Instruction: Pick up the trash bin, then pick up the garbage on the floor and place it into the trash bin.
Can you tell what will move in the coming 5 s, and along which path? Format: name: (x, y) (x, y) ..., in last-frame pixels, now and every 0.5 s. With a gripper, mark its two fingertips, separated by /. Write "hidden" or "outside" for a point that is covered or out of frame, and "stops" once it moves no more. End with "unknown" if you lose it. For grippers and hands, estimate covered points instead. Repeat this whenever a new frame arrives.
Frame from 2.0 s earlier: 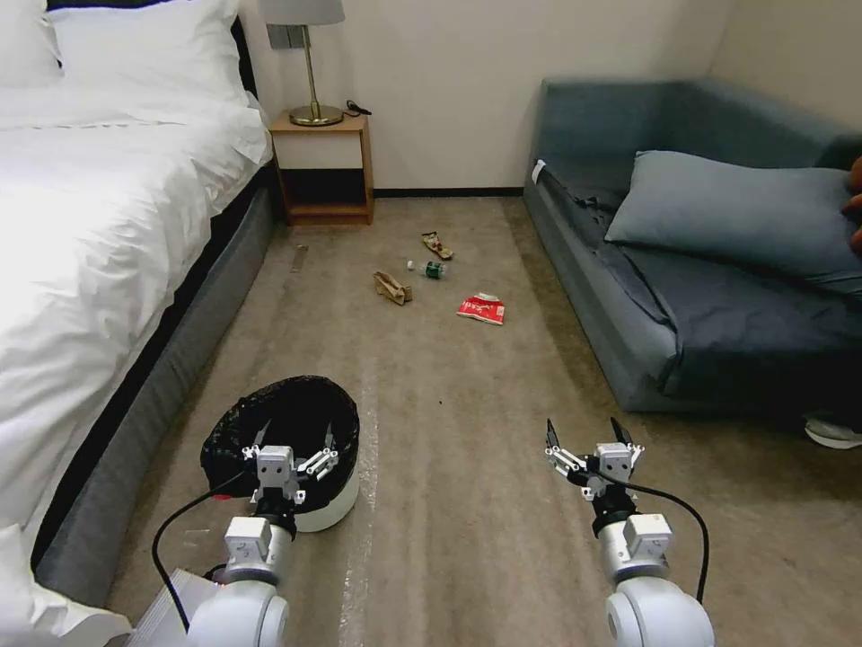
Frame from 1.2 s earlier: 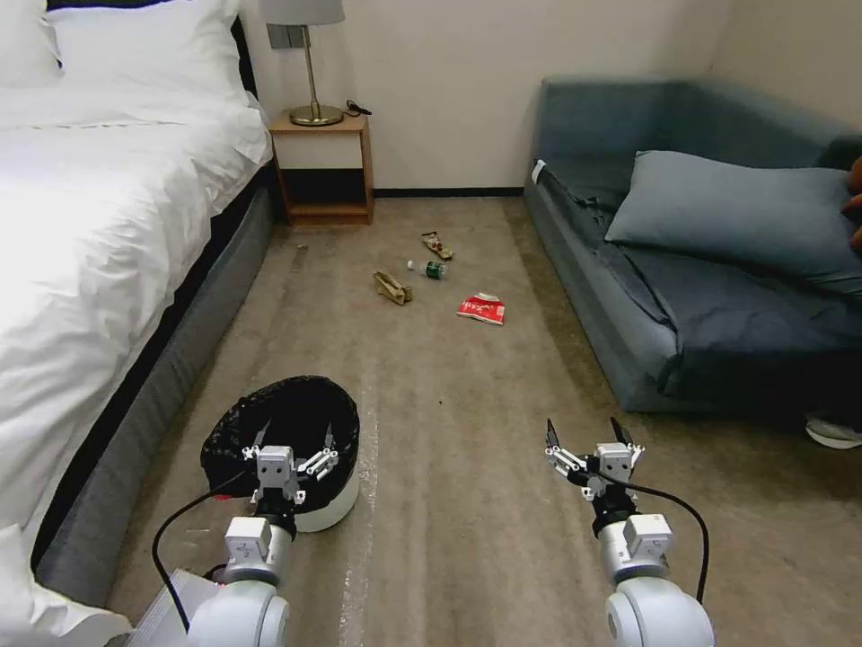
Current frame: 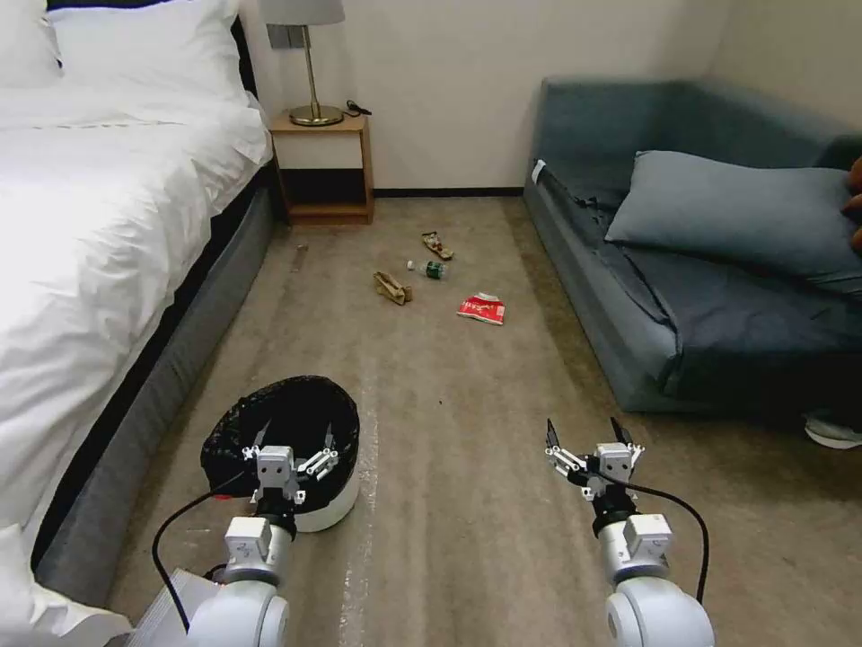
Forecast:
robot's left gripper: (270, 427)/(331, 429) (270, 427)/(331, 429) (270, 427)/(331, 429) (270, 427)/(331, 429) (266, 400)/(324, 399) (257, 362)/(311, 359) (259, 338)/(318, 336) (257, 311)/(327, 312) (199, 414)/(270, 400) (190, 459)/(254, 437) (185, 478)/(243, 447)
robot's right gripper: (611, 421)/(549, 423) (611, 421)/(549, 423) (611, 421)/(549, 423) (611, 421)/(549, 423) (610, 421)/(549, 423) (621, 397)/(559, 399) (657, 321)/(591, 323) (647, 326)/(581, 332) (674, 329)/(600, 339) (682, 337)/(607, 346) (674, 347)/(599, 356)

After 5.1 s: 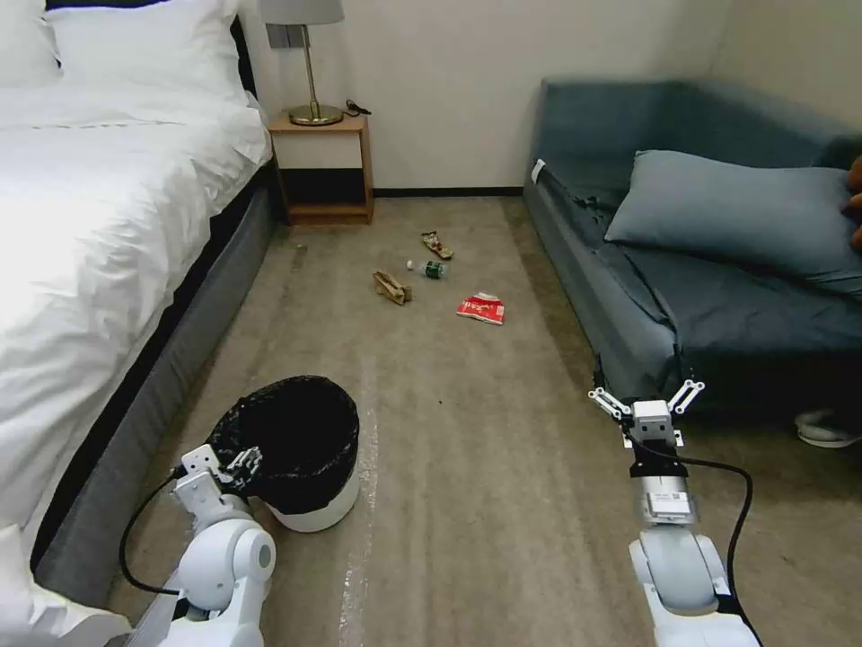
white trash bin with black liner: (283, 453) (283, 453) (288, 458) (295, 457) (287, 461) (277, 434) (275, 410) stops
red and white wrapper: (482, 309) (482, 309) (485, 310) (485, 310) (483, 309) (482, 309) (482, 309) (482, 309) (482, 312) (482, 317) (486, 327)
robot's left gripper: (193, 477)/(249, 447) (222, 472)/(272, 444) (229, 475)/(259, 459) (242, 470)/(250, 466) (235, 462)/(239, 461) (218, 426)/(222, 425) (204, 397)/(208, 395) (211, 404)/(214, 402) stops
robot's right gripper: (671, 350)/(596, 359) (658, 351)/(584, 363) (657, 351)/(583, 362) (663, 351)/(588, 360) (667, 356)/(596, 354) (665, 352)/(592, 352) (663, 352)/(588, 354) (654, 360)/(580, 365) stops

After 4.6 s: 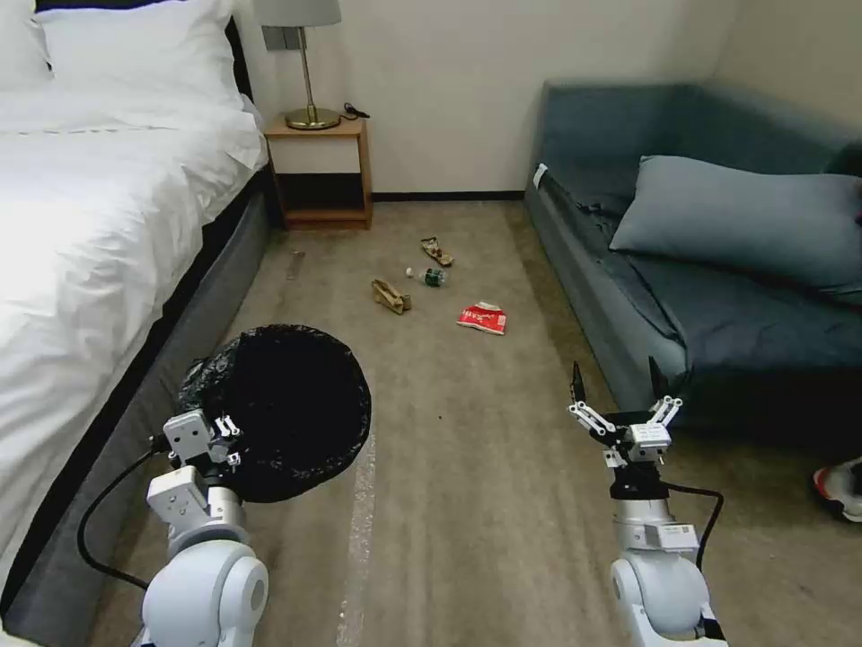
white trash bin with black liner: (276, 412) (272, 412) (269, 411) (268, 410) (266, 411) (263, 410) (264, 409) (270, 413) (279, 422) (291, 436) (299, 434)
red and white wrapper: (482, 318) (487, 329) (490, 357) (494, 391) (502, 440) (512, 496) (518, 524) stops
crumpled brown paper bag: (391, 297) (391, 306) (387, 329) (383, 359) (379, 401) (374, 447) (373, 470) stops
robot's left gripper: (211, 406)/(214, 405) (204, 405)/(208, 403) (202, 405)/(206, 404) (200, 404)/(204, 403) (198, 404)/(202, 403) (194, 404)/(198, 403) (195, 401)/(199, 400) (206, 400)/(210, 399) (223, 411)/(226, 410) (230, 417)/(233, 416) (238, 417)/(241, 416)
robot's right gripper: (649, 361)/(576, 367) (651, 362)/(578, 367) (651, 360)/(577, 367) (648, 364)/(575, 371) (648, 365)/(574, 374) (640, 369)/(567, 379) (631, 369)/(560, 382) (613, 377)/(550, 401) (576, 421)/(540, 460) (550, 453)/(529, 498) (540, 483)/(525, 528)

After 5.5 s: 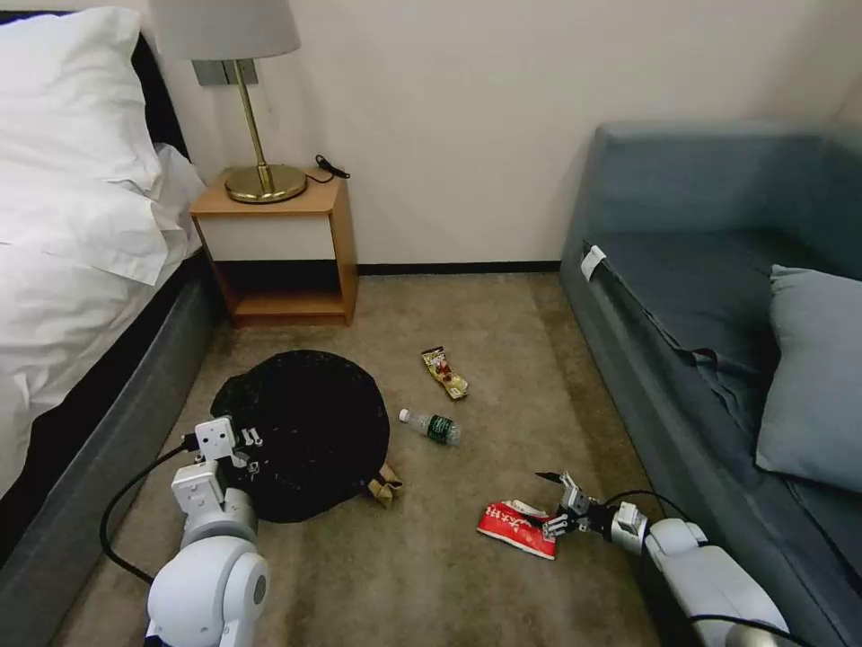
white trash bin with black liner: (300, 437) (306, 431) (308, 431) (310, 432) (318, 433) (332, 431) (343, 428) (345, 424) (342, 419) (334, 406) (326, 392)
red and white wrapper: (519, 528) (519, 528) (522, 515) (524, 501) (510, 432) (450, 344) (382, 341) (362, 387) (350, 425) (335, 428) (330, 415)
robot's left gripper: (239, 419)/(243, 418) (244, 415)/(248, 414) (247, 411)/(250, 410) (249, 414)/(252, 413) (255, 418)/(258, 418) (278, 416)/(281, 415) (289, 412)/(292, 411) (292, 406)/(295, 405) (288, 403)/(291, 402) (273, 385)/(276, 384) (264, 375)/(267, 374)
robot's right gripper: (540, 476)/(523, 516) (548, 483)/(532, 522) (546, 493)/(538, 512) (544, 502)/(543, 503) (541, 460)/(541, 461) (483, 341)/(483, 341) (397, 338)/(397, 339) (390, 377)/(387, 381) (400, 368)/(376, 396) (482, 305)/(438, 327) (473, 381)/(439, 405)

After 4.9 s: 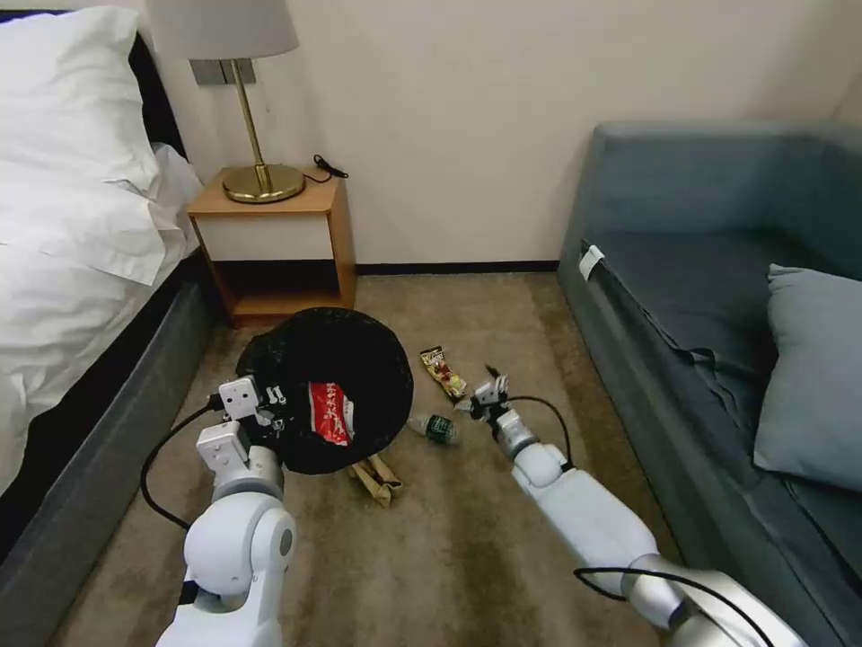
white trash bin with black liner: (326, 391) (326, 396) (325, 408) (325, 411) (326, 410) (326, 409) (324, 408) (327, 409) (335, 411) (338, 407) (341, 404)
red and white wrapper: (330, 414) (329, 419) (323, 429) (321, 433) (322, 432) (322, 431) (321, 430) (327, 430) (333, 431) (335, 427) (338, 425)
crumpled brown paper bag: (373, 473) (373, 473) (373, 473) (373, 473) (374, 473) (375, 466) (398, 413) (461, 315) (394, 291) (377, 333) (369, 375)
robot's left gripper: (265, 377)/(268, 376) (264, 386)/(267, 385) (262, 395)/(266, 394) (260, 398)/(264, 397) (262, 398)/(266, 397) (264, 396)/(267, 395) (258, 393)/(261, 393) (267, 395)/(270, 394) (278, 397)/(281, 396) (278, 393)/(281, 392) (285, 389)/(288, 388)
robot's right gripper: (485, 370)/(449, 392) (415, 433)/(391, 471) (392, 475)/(383, 522) (390, 478)/(384, 520) (388, 484)/(384, 503) (390, 489)/(390, 490) (404, 443)/(404, 443) (480, 331)/(480, 331) (401, 315)/(401, 315) (397, 366)/(397, 366) (388, 422)/(388, 422)

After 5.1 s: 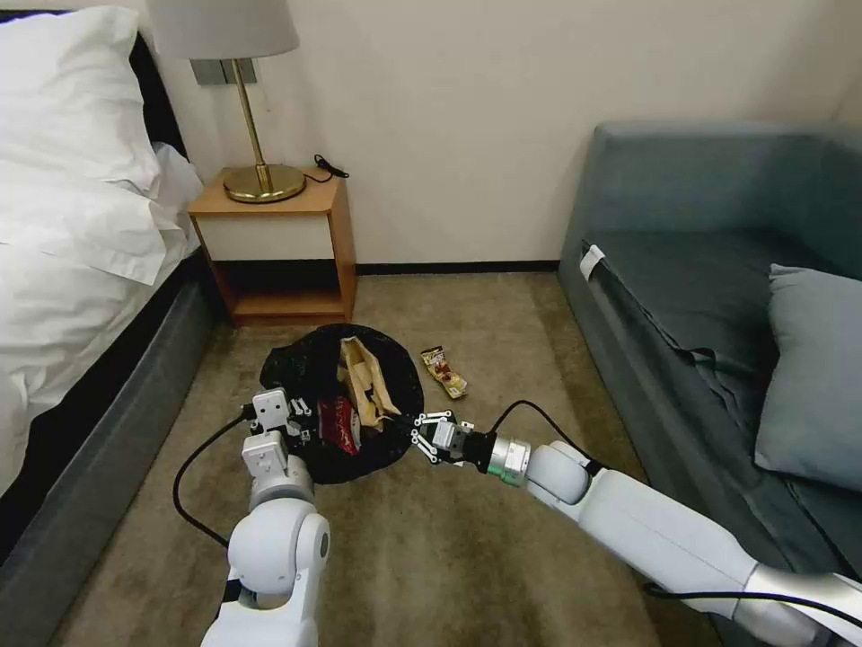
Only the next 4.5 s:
crumpled brown paper bag: (368, 383) (352, 406) (342, 417) (348, 417) (349, 419) (345, 420) (342, 422) (341, 427) stops
robot's right gripper: (387, 420)/(387, 421) (424, 340)/(404, 369) (581, 310)/(526, 318) (582, 333)/(530, 337) (580, 334)/(529, 339) (571, 336)/(521, 342) (560, 342)/(510, 350) (526, 360)/(482, 391) (481, 438)/(469, 488) (463, 507)/(470, 562)

